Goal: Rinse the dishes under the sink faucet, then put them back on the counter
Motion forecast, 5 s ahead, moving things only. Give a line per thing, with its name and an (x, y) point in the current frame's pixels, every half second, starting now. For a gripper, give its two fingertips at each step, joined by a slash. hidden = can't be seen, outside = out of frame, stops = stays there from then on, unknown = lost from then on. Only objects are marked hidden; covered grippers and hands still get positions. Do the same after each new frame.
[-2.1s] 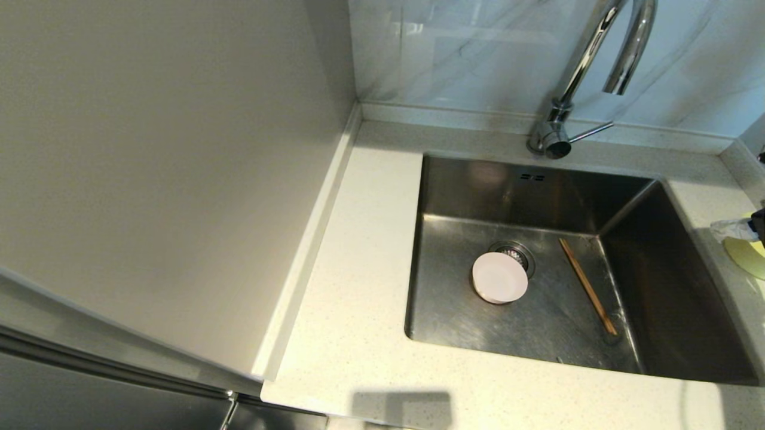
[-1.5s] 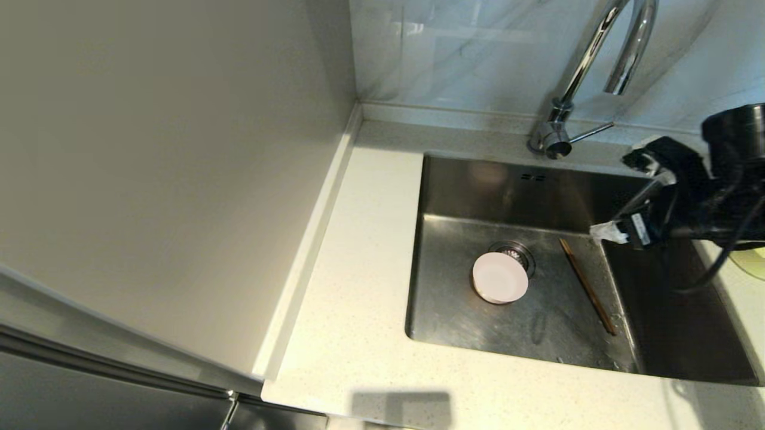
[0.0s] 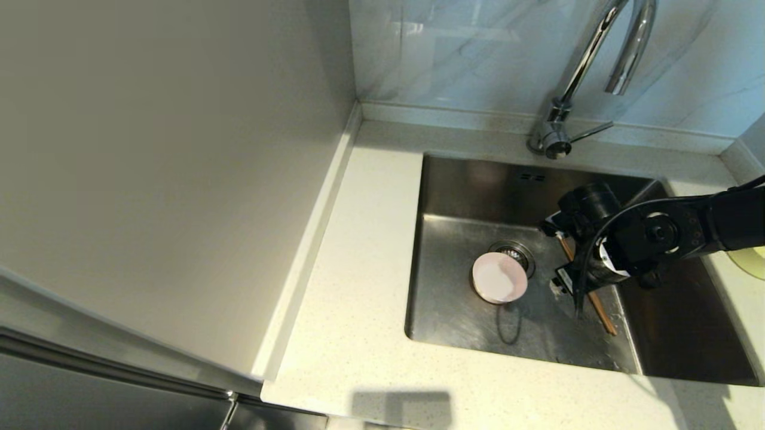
pink bowl: (500, 278) (500, 278) (500, 278) (500, 278) (500, 278) (500, 278) (510, 274) (538, 267) (575, 251) (614, 233) (644, 203)
robot's right gripper: (557, 286)/(605, 264) (523, 269)/(576, 265) (504, 280)/(554, 284) (498, 268)/(544, 272) (512, 277)/(546, 279) (522, 283)/(523, 284) (535, 277)/(536, 277) (567, 267)/(568, 267) (606, 249)/(607, 249) (648, 231)/(649, 231) (677, 196)/(679, 195)

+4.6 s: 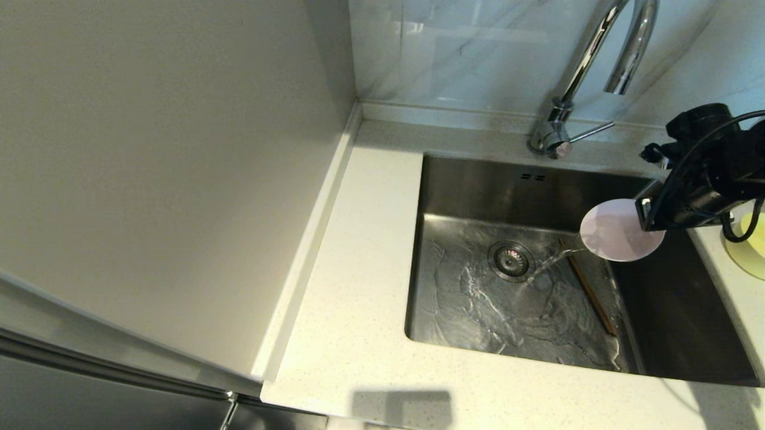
pink bowl: (622, 229) (650, 196) (678, 164) (710, 125) (743, 81) (756, 61) (747, 67) (744, 114) (749, 183) hidden hidden
robot's right gripper: (656, 226)/(658, 226) (683, 191)/(685, 190) (720, 157)/(721, 157) (755, 141)/(757, 141) outside outside outside outside outside outside outside

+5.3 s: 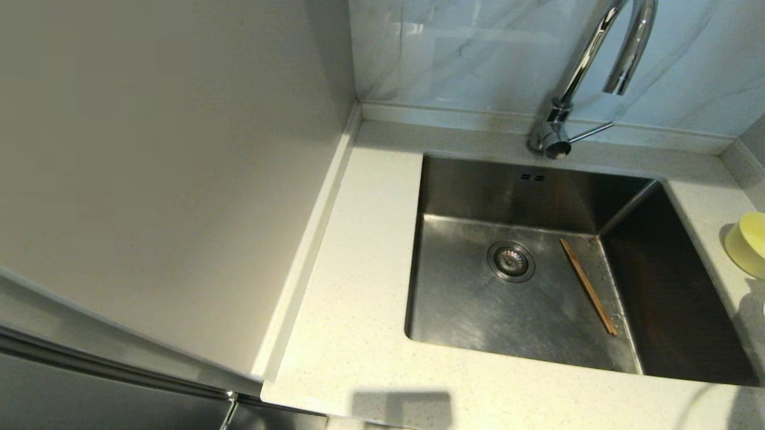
robot's right gripper: outside outside outside outside outside outside (661, 219)/(720, 195) (625, 230)/(663, 211) (615, 245)/(616, 245) (604, 252)/(605, 252) (597, 255)/(598, 255)

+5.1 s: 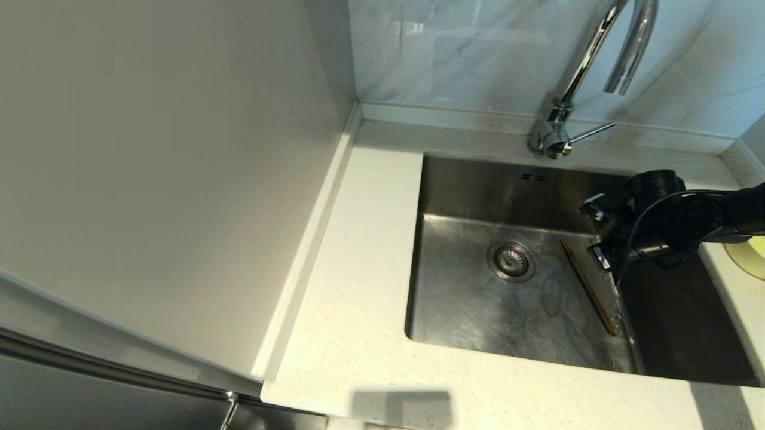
wooden chopstick: (589, 285) (589, 285) (589, 285) (589, 285) (589, 285) (589, 285) (590, 285) (591, 284) (594, 279) (610, 270) (639, 256)
wooden chopstick: (587, 287) (587, 287) (587, 287) (587, 287) (587, 287) (587, 287) (587, 287) (588, 285) (590, 281) (569, 287) (555, 291)
robot's right gripper: (595, 257)/(598, 255) (579, 266)/(604, 255) (566, 267)/(597, 254) (570, 271)/(603, 260) (570, 278)/(603, 268) (568, 282)/(602, 271) (572, 283)/(596, 275) (584, 279)/(586, 278) (587, 272)/(589, 271) (602, 260)/(603, 260) (631, 249)/(632, 248)

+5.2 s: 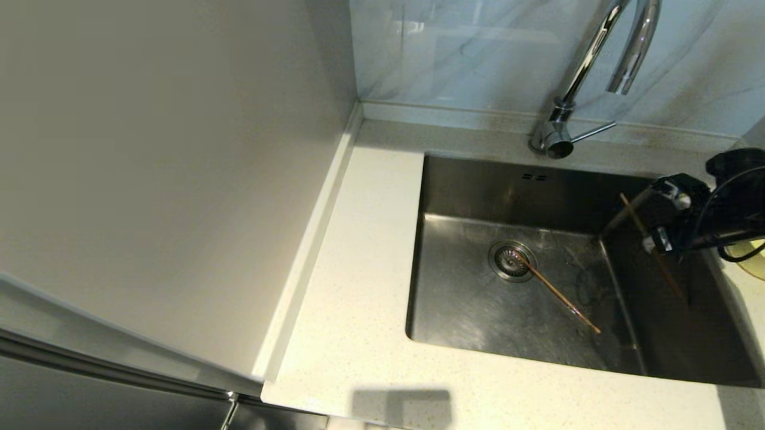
wooden chopstick: (654, 248) (701, 209) hidden hidden hidden hidden hidden hidden hidden hidden hidden
yellow bowl: (754, 246) (754, 246) (754, 246) (754, 246) (754, 246) (754, 246) (754, 246) (750, 236) (747, 228) stops
robot's right gripper: (648, 244)/(650, 243) (697, 206)/(699, 206) outside outside outside outside outside outside outside outside (663, 193)/(716, 179)

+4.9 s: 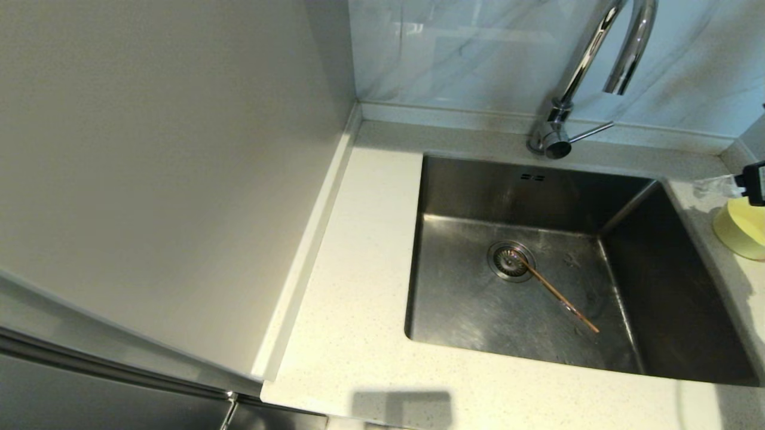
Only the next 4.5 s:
wooden chopstick: (555, 291) (555, 291) (555, 291) (555, 291) (555, 291) (555, 291) (552, 291) (551, 290) (570, 283) (585, 277)
robot's right gripper: (697, 188)/(755, 174) (600, 225)/(646, 209) (562, 260)/(599, 240) (550, 285)/(575, 257) (547, 303)/(571, 274) (542, 306)/(565, 278) (543, 302)/(560, 282) (552, 295)/(553, 293) (557, 286)/(558, 285) (582, 265)/(584, 264)

